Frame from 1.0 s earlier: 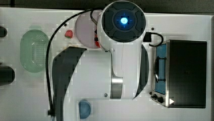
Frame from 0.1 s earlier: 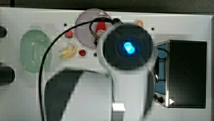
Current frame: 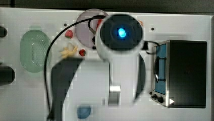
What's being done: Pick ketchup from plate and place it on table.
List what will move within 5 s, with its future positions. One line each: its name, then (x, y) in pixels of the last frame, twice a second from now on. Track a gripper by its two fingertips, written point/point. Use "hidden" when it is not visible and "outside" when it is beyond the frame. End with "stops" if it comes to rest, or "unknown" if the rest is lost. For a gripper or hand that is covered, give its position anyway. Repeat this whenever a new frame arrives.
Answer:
red ketchup bottle: (100, 31) (100, 31) (100, 31) (100, 31) hidden hidden hidden hidden hidden hidden (124, 53)
gripper: (118, 61)/(101, 46) (113, 55)/(98, 47) (113, 47)/(98, 43) (112, 40)/(98, 38) (110, 34)/(97, 33) (108, 34)/(95, 34) (107, 32)/(98, 32) (106, 36)/(96, 35) (111, 27)/(98, 26) (127, 42)/(112, 38) (127, 66)/(116, 62)

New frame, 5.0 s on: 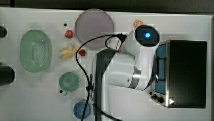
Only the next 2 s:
red ketchup bottle: (124, 52) (120, 59) hidden hidden hidden
gripper: (128, 65)/(116, 61) (123, 72)/(113, 68) (122, 74)/(112, 71) (126, 70)/(112, 65) (128, 57)/(112, 48)

